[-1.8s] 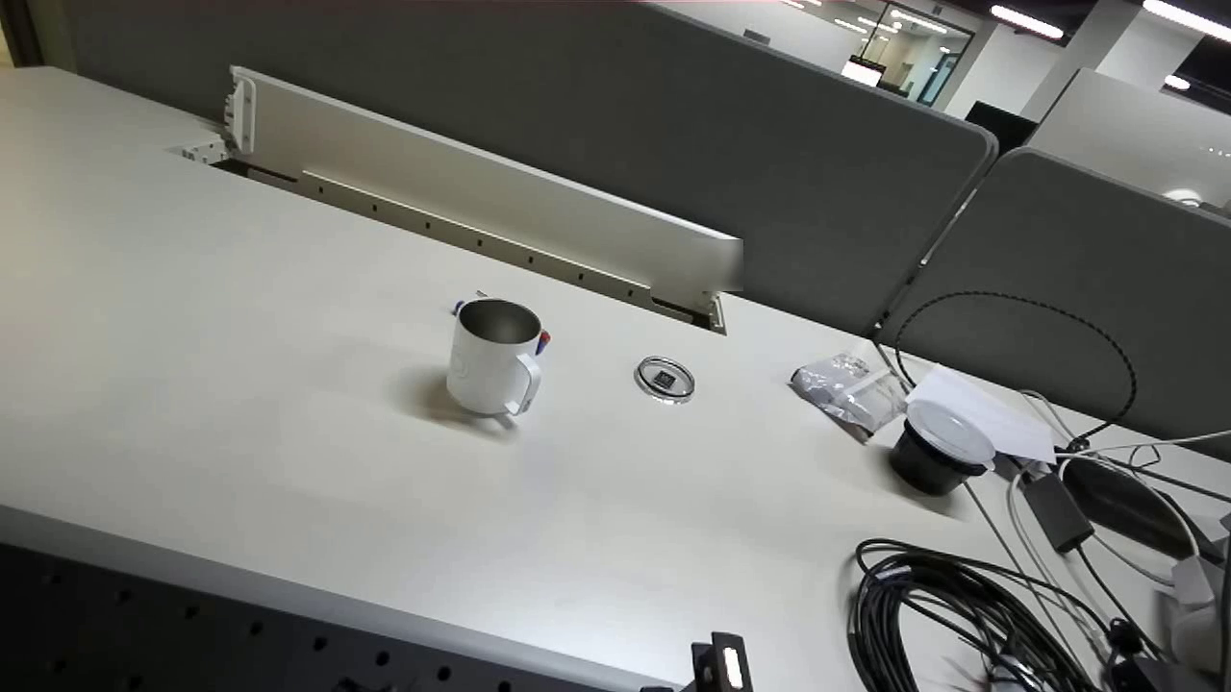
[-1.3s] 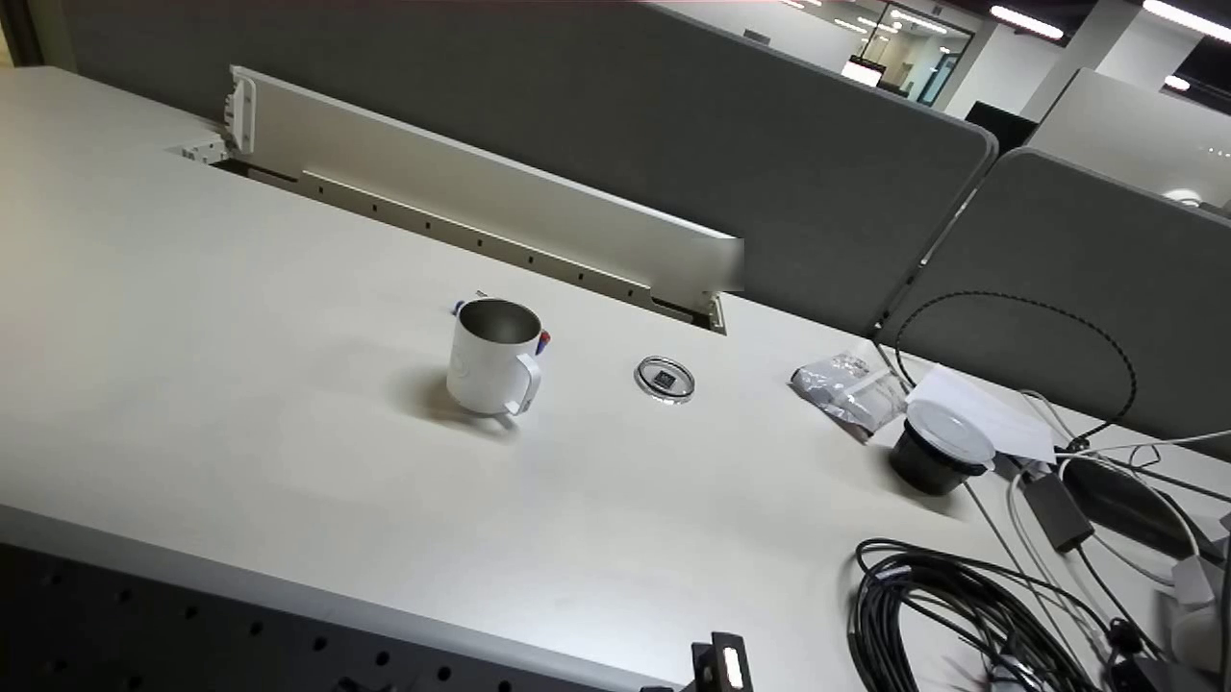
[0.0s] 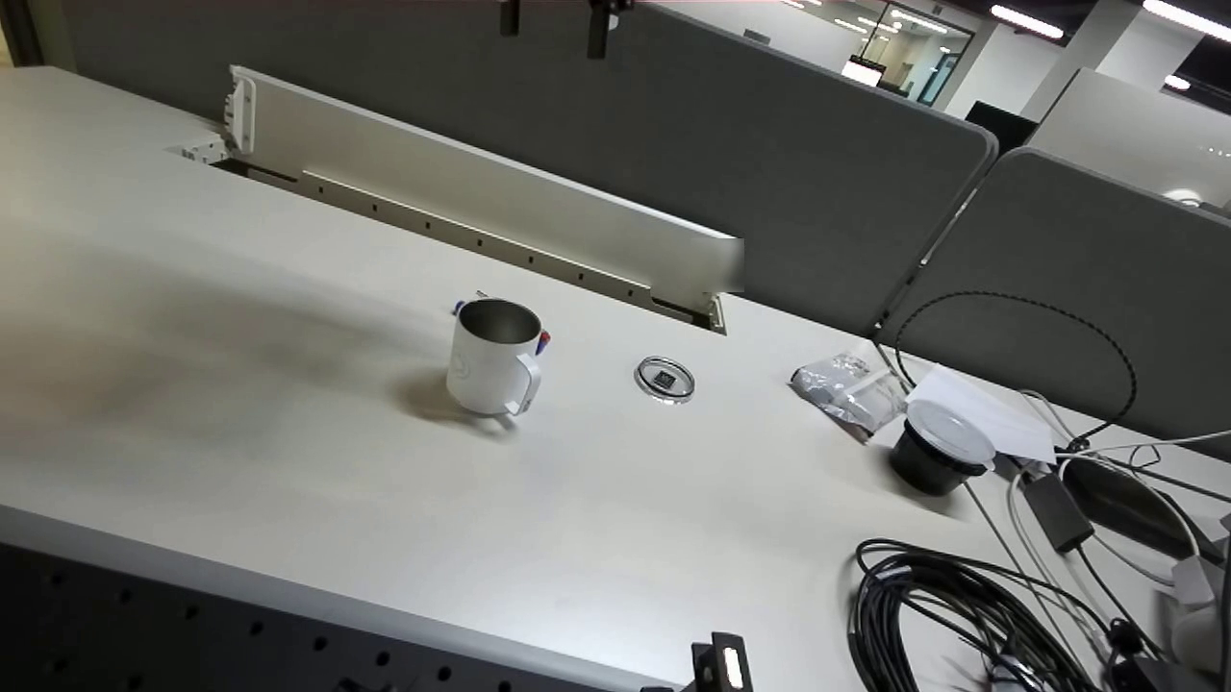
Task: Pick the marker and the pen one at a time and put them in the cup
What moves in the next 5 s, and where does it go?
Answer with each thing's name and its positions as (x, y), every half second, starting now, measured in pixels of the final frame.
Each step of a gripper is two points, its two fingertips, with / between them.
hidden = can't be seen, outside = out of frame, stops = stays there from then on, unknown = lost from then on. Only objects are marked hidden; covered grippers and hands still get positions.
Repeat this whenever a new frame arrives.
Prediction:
blue-capped marker: (496, 327) (496, 327) (496, 327) (496, 327) (496, 327) (496, 327) (496, 327) (483, 282) (442, 213) (421, 201) (427, 192)
black robot gripper: (596, 56)/(510, 33) (541, 174)/(605, 169) (481, 269)/(533, 247) (454, 276)/(507, 257) (461, 295)/(499, 280) (467, 313)/(491, 302) (470, 319)/(484, 311) (460, 274)/(472, 265) (422, 202)/(435, 194) (402, 188)/(417, 180) (407, 178)/(422, 170)

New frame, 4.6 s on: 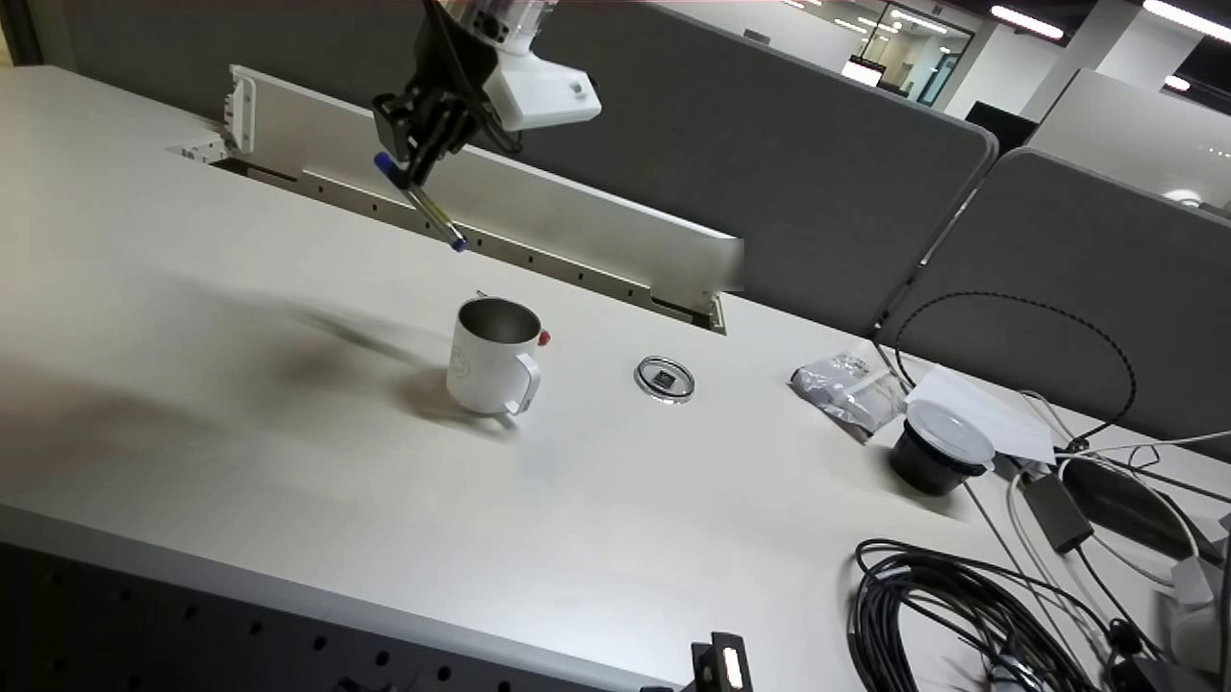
blue-capped marker: (419, 202) (429, 190) (455, 207) (494, 244) (492, 247) (456, 214) (456, 233) (466, 270) (479, 308) (490, 331) (490, 331)
black robot gripper: (400, 188)/(415, 181) (409, 175)/(423, 168) (434, 187)/(448, 180) (475, 220)/(490, 215) (474, 229)/(488, 221) (437, 198)/(452, 191) (435, 216)/(450, 209) (447, 254)/(462, 245) (457, 285)/(480, 277) (455, 261)/(529, 257) (521, 233)/(587, 214)

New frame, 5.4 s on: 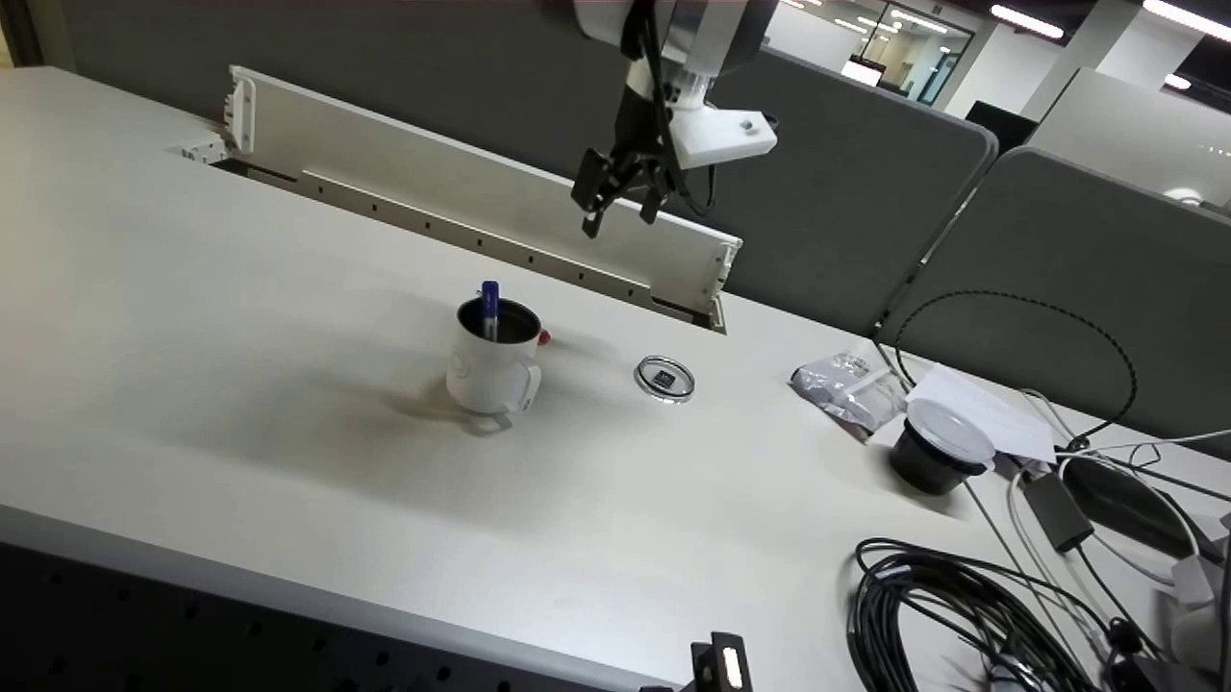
clear pen-shaped screwdriver with red cap: (516, 317) (516, 317) (516, 317) (515, 317) (508, 320) (529, 318) (598, 249) (605, 202) (597, 198) (595, 210) (592, 241)
black robot gripper: (589, 235)/(648, 221) (579, 251)/(635, 240) (548, 304)/(602, 290) (514, 324)/(561, 309) (516, 333)/(531, 323) (543, 333)/(554, 323) (624, 256)/(629, 246) (640, 200)/(641, 191) (634, 192)/(634, 183) (631, 201)/(629, 192) (627, 228)/(624, 218)

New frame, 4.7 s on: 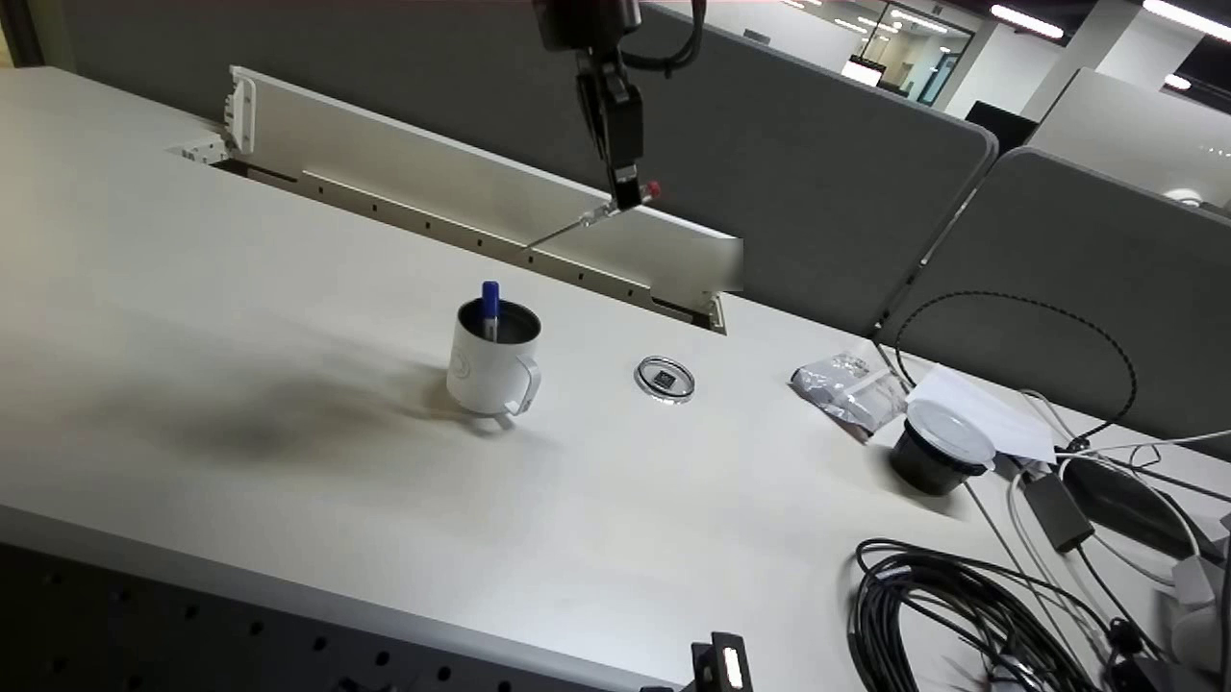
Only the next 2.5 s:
clear pen-shaped screwdriver with red cap: (594, 215) (588, 262) (550, 294) (509, 319) (498, 335) (498, 336)
black robot gripper: (629, 206)/(627, 196) (623, 246)/(619, 237) (587, 279)/(583, 269) (540, 302)/(536, 293) (579, 285)/(564, 256) (637, 254)/(629, 215)

